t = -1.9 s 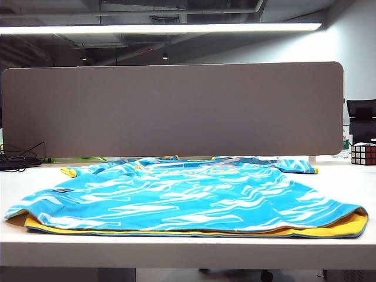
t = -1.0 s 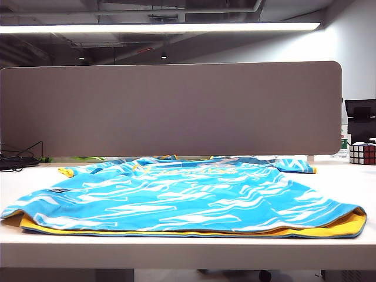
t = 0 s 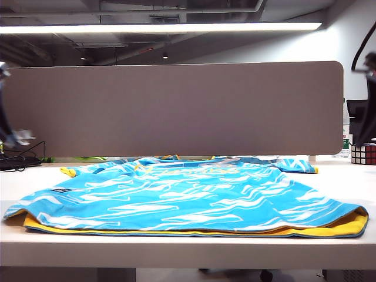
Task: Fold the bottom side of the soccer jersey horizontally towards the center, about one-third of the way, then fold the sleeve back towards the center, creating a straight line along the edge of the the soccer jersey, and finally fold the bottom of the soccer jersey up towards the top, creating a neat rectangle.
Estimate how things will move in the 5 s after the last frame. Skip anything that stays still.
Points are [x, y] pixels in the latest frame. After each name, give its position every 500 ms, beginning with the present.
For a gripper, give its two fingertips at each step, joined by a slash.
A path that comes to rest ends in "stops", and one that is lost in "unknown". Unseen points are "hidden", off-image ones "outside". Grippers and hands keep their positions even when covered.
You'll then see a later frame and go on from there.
blue soccer jersey with yellow trim: [189, 199] [189, 199] [189, 199] [189, 199] [187, 204] [183, 187] [185, 168] [191, 165] [190, 180] [189, 184] [189, 184]
robot's left gripper: outside/[20, 150] outside/[16, 163] [4, 222]/[40, 189] [40, 219]/[66, 194] [35, 209]/[39, 205] outside [45, 96]/[48, 93] [96, 118]/[98, 116] [68, 131]/[85, 126] [22, 158]/[50, 151] [31, 183]/[57, 174]
robot's right gripper: [358, 146]/outside [354, 184]/outside [341, 190]/outside [298, 193]/[334, 221] [321, 194]/[323, 197] [356, 72]/[359, 76] [306, 48]/[308, 51] [282, 91]/[284, 92] [303, 117]/[317, 125] [331, 150]/[354, 161] [330, 170]/[355, 183]

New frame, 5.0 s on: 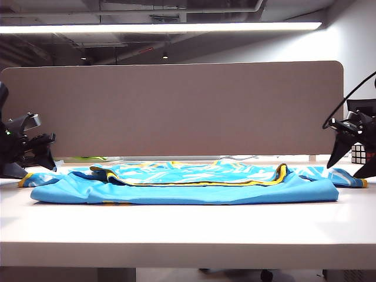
blue soccer jersey with yellow trim: [189, 184] [188, 181] [186, 178] [186, 181] [186, 183] [186, 183] [183, 183] [173, 181] [178, 159] [181, 138] [184, 158]
robot's left gripper: [31, 183]/[57, 174] [61, 178]/[64, 177] [118, 122]/[120, 121] [135, 170]/[146, 167] [75, 153]/[97, 142] [33, 202]/[58, 183] [61, 203]/[81, 186] [45, 202]/[48, 200] outside [14, 92]/[17, 91] [81, 122]/[83, 121]
robot's right gripper: [330, 170]/[356, 182] [320, 179]/[324, 181] [265, 126]/[267, 127] [223, 148]/[239, 153] [267, 121]/[292, 130] [306, 178]/[338, 198] [285, 179]/[312, 202] [311, 180]/[313, 181] [369, 118]/[372, 119] [342, 88]/[343, 89] [285, 112]/[286, 113]

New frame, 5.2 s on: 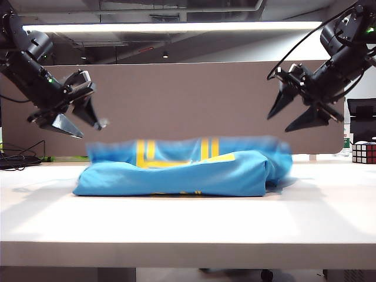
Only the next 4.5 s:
blue soccer jersey with yellow trim: [186, 168] [187, 179] stops
robot's left gripper: [84, 135]/[99, 128] [82, 89]/[90, 85] [43, 29]/[45, 28] [4, 56]/[6, 55] outside outside outside outside stops
robot's right gripper: [269, 118]/[286, 129] [276, 68]/[290, 79] [330, 5]/[333, 6] [370, 38]/[374, 39] outside outside outside outside stops

